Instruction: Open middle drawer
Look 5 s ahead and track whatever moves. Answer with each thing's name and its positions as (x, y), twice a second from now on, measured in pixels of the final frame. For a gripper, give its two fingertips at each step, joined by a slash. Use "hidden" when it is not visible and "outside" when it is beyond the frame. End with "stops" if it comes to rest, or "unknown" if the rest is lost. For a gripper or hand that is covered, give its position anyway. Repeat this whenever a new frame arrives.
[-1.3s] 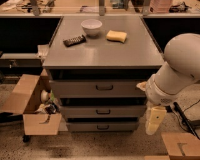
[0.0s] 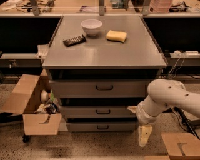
gray drawer with black handle: (103, 109) (103, 109) (103, 109) (103, 109) (103, 109) (103, 109) (103, 111) (103, 113) (103, 115) stops
robot gripper: (128, 108)/(142, 146) (126, 109)/(139, 144) (124, 109)/(136, 143) (122, 108)/(132, 140) (121, 104)/(128, 132) (118, 102)/(123, 126) (117, 107)/(120, 121) (118, 111)/(118, 118) (118, 114)/(118, 120) (118, 114)/(118, 120) (117, 113)/(120, 124)

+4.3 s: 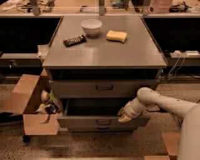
gray drawer with black handle: (103, 115) (103, 115) (103, 115) (103, 115) (103, 115) (103, 115) (103, 115) (104, 118) (104, 119) stops
robot gripper: (118, 114)/(118, 120) (118, 113)/(119, 122) (117, 111)/(121, 127) (117, 104)/(124, 132) (116, 107)/(125, 135) (116, 111)/(125, 136) (117, 114)/(122, 133) (118, 121)/(122, 131) (119, 123)/(122, 130) stops

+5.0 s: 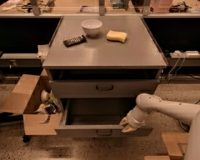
robot gripper: (120, 124)/(122, 131) (120, 124)/(122, 131) (120, 120)/(128, 138) (119, 117)/(132, 145) (118, 119)/(130, 143) (120, 124)/(125, 137) (120, 125)/(123, 132) (120, 125)/(123, 132) (120, 125)/(123, 132) (120, 125)/(124, 134) (120, 126)/(127, 140)

